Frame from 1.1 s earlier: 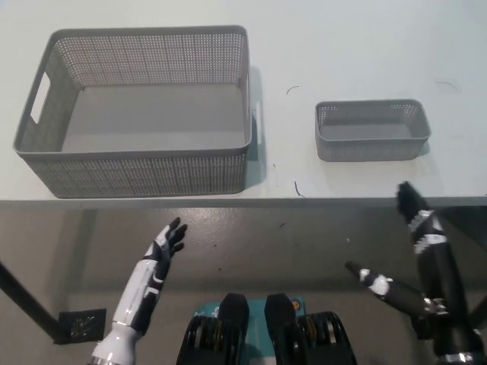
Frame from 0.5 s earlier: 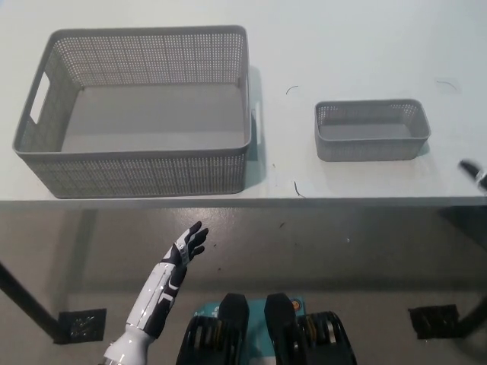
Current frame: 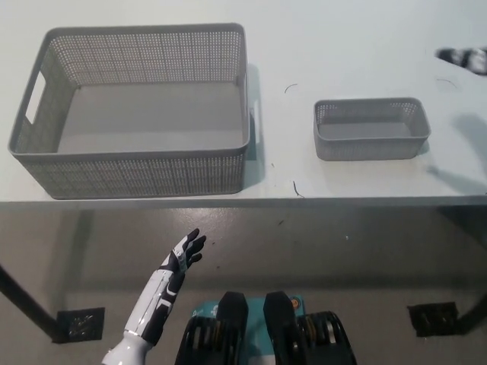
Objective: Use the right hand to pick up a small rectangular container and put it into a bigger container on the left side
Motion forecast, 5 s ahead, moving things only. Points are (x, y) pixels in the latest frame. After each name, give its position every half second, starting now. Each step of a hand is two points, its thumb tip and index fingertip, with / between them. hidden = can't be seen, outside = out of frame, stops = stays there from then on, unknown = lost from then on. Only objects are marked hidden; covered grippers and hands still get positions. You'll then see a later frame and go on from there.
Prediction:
small gray rectangular basket: (373, 129) (373, 129) (373, 129) (373, 129) (373, 129) (373, 129) (370, 127) (361, 94) (351, 25) hidden (101, 2)
left hand: (182, 272)/(198, 229) (179, 278)/(194, 236) (175, 280)/(189, 239) (174, 281)/(188, 240) (176, 282)/(189, 240) (177, 282)/(190, 240) (177, 282)/(190, 240) (178, 282)/(190, 240) (179, 283)/(191, 240) (181, 283)/(192, 240) (185, 284)/(197, 241)
right hand: (437, 53)/(479, 0) (364, 78)/(355, 0) (375, 100)/(346, 41) (377, 93)/(348, 37) (378, 122)/(352, 70) (379, 153)/(358, 101) (372, 155)/(362, 103) (356, 121)/(360, 74) (339, 49)/(349, 12) outside (101, 21)/(95, 0)

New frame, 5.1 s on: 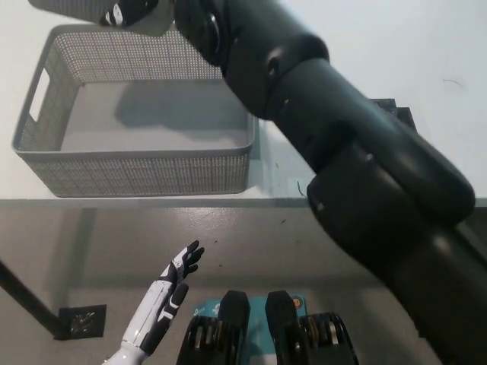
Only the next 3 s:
small gray rectangular basket: (101, 2) (138, 62) (169, 109) stops
left hand: (186, 284)/(198, 241) (189, 284)/(201, 241) (190, 280)/(201, 236) (190, 275)/(201, 230) (191, 275)/(202, 232) (190, 275)/(200, 233) (182, 267)/(192, 226)
right hand: (101, 21)/(95, 0) (123, 66)/(115, 0) (129, 74)/(122, 0) outside (256, 93)/(272, 2) (285, 316)/(288, 224) (299, 321)/(330, 233)

